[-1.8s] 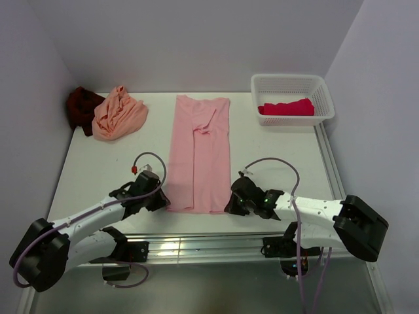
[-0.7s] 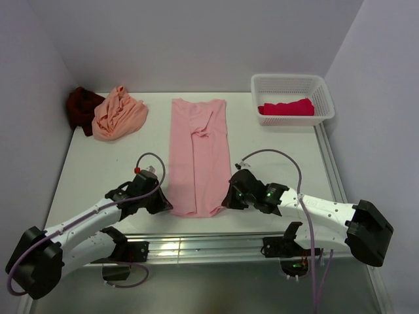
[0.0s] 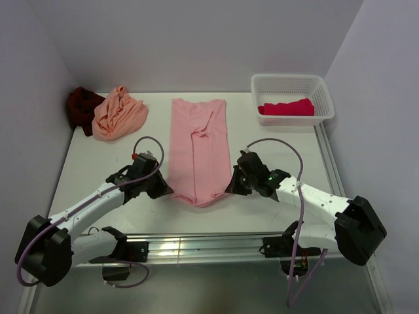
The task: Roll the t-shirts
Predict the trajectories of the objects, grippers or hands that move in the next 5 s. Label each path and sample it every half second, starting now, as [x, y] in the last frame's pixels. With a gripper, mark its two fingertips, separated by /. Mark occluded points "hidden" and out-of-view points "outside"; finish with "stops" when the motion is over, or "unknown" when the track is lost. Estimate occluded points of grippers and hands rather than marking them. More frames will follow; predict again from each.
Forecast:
pink t-shirt: [199, 152] [200, 147] [199, 144] [199, 143] [199, 142] [199, 142] [199, 143] [199, 143] [199, 143] [202, 149] [205, 159]
robot's left gripper: [172, 191]/[172, 191] [172, 177]/[172, 177] [171, 168]/[171, 168] [172, 165]/[172, 165] [172, 159]/[172, 159] [167, 158]/[174, 153] [160, 171]/[167, 167] [163, 179]/[171, 175] [168, 177]/[169, 177] [171, 179]/[171, 179] [173, 200]/[175, 200]
robot's right gripper: [227, 190]/[227, 190] [226, 180]/[226, 180] [224, 165]/[224, 165] [226, 164]/[226, 164] [226, 157]/[226, 157] [222, 150]/[233, 153] [231, 171]/[240, 173] [226, 175]/[235, 177] [228, 178]/[228, 178] [230, 184]/[230, 184] [232, 200]/[241, 202]

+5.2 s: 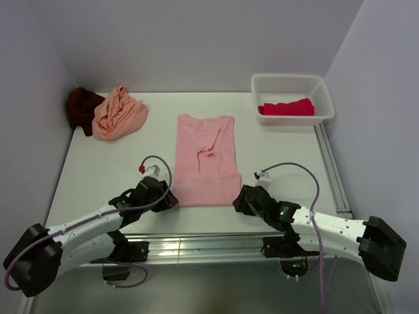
pink t-shirt: [206, 163] [206, 163] [206, 163] [206, 163] [206, 162] [206, 162] [206, 162] [206, 163] [206, 164] [206, 159] [206, 151]
robot's left gripper: [170, 202]/[177, 200] [170, 200]/[177, 198] [171, 206]/[179, 204] [173, 206]/[181, 204] [174, 205]/[180, 203] [168, 207]/[177, 204] [170, 202]/[176, 200] [174, 203]/[174, 203] [170, 198]/[170, 198] [170, 186]/[170, 186] [169, 175]/[169, 175]
robot's right gripper: [233, 202]/[241, 204] [231, 207]/[240, 208] [233, 205]/[243, 206] [234, 201]/[242, 203] [233, 201]/[239, 201] [233, 201]/[238, 202] [233, 201]/[238, 202] [236, 204]/[236, 204] [234, 205]/[234, 205] [238, 194]/[238, 194] [237, 177]/[237, 177]

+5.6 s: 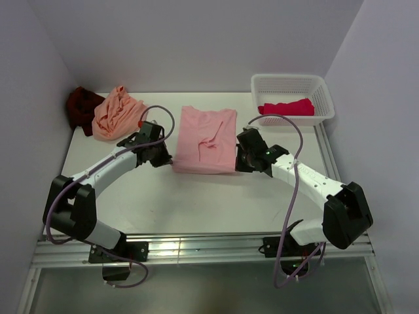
pink t-shirt: [206, 142] [207, 155] [208, 157] [208, 156] [208, 154] [208, 150] [208, 147] [208, 147] [204, 147] [197, 148] [194, 149]
robot's left gripper: [171, 161]/[171, 161] [171, 184]/[171, 184] [172, 194]/[172, 194] [173, 181]/[173, 181] [171, 168]/[171, 168] [174, 161]/[174, 161] [166, 152]/[175, 147] [179, 154]/[179, 154] [180, 159]/[180, 159] [165, 158]/[174, 153] [158, 181]/[170, 175]
robot's right gripper: [237, 168]/[237, 168] [239, 187]/[239, 187] [242, 194]/[242, 194] [242, 184]/[242, 184] [241, 170]/[241, 170] [239, 163]/[239, 163] [238, 149]/[247, 152] [239, 155]/[239, 155] [237, 159]/[237, 159] [239, 155]/[246, 157] [226, 176]/[236, 176]

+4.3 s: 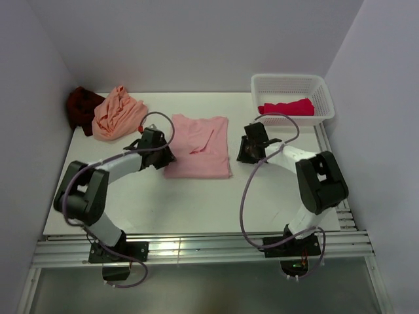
pink t-shirt: [198, 148] [195, 149] [194, 149] [194, 150] [195, 150] [197, 150] [198, 150] [198, 150] [201, 152] [205, 163] [209, 168]
robot's left gripper: [168, 163]/[176, 159] [162, 175]/[173, 170] [156, 184]/[169, 178] [158, 182]/[171, 176] [159, 182]/[171, 176] [164, 183]/[174, 179] [164, 181]/[173, 178] [166, 181]/[172, 179] [172, 181]/[172, 181] [171, 187]/[171, 187] [174, 183]/[174, 183]
robot's right gripper: [237, 159]/[242, 160] [226, 171]/[236, 171] [222, 177]/[232, 177] [222, 176]/[230, 176] [225, 175]/[225, 175] [228, 176]/[228, 176] [230, 176]/[230, 176] [230, 175]/[230, 175] [230, 180]/[230, 180] [234, 193]/[234, 193] [238, 194]/[238, 194]

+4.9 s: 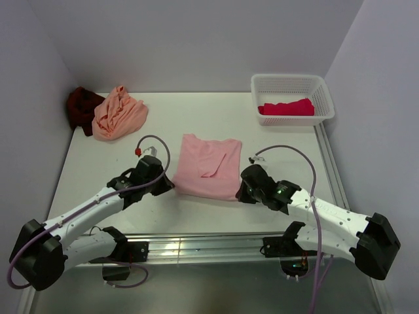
pink t-shirt: [209, 169] [209, 162] [211, 151] [210, 149] [209, 147] [208, 153] [209, 166] [209, 174] stops
robot's left gripper: [173, 185]/[173, 185] [173, 174]/[173, 174] [175, 159]/[175, 159] [177, 142]/[177, 142] [179, 139]/[179, 139] [174, 164]/[174, 164] [175, 186]/[175, 186] [176, 204]/[176, 204] [176, 204]/[176, 204] [175, 204]/[175, 204] [173, 196]/[173, 196]
robot's right gripper: [237, 195]/[237, 195] [242, 181]/[242, 181] [242, 167]/[242, 167] [239, 149]/[239, 149] [238, 148]/[238, 148] [242, 169]/[242, 169] [244, 187]/[244, 187] [242, 204]/[242, 204] [245, 208]/[245, 208] [245, 204]/[245, 204] [247, 196]/[247, 196]

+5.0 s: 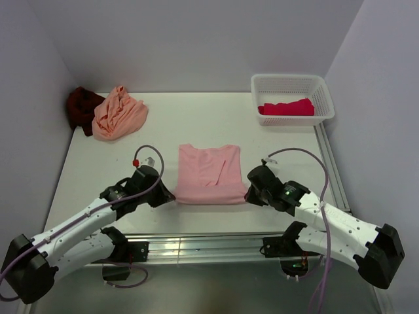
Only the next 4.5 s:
pink t-shirt: [209, 176] [209, 169] [208, 165] [207, 174] [206, 183] [207, 182] [208, 181] [208, 180] [206, 180] [204, 182]
robot's left gripper: [173, 197]/[173, 197] [173, 172]/[173, 172] [171, 165]/[171, 165] [170, 210]/[170, 210] [170, 212]/[170, 212] [170, 210]/[170, 210] [171, 205]/[171, 205] [173, 208]/[173, 208] [170, 209]/[170, 209] [167, 210]/[167, 210]
robot's right gripper: [247, 197]/[247, 197] [245, 173]/[245, 173] [240, 166]/[240, 166] [240, 206]/[240, 206] [240, 210]/[240, 210] [241, 211]/[241, 211] [241, 205]/[241, 205] [243, 206]/[243, 206] [233, 205]/[250, 210] [220, 202]/[239, 196]

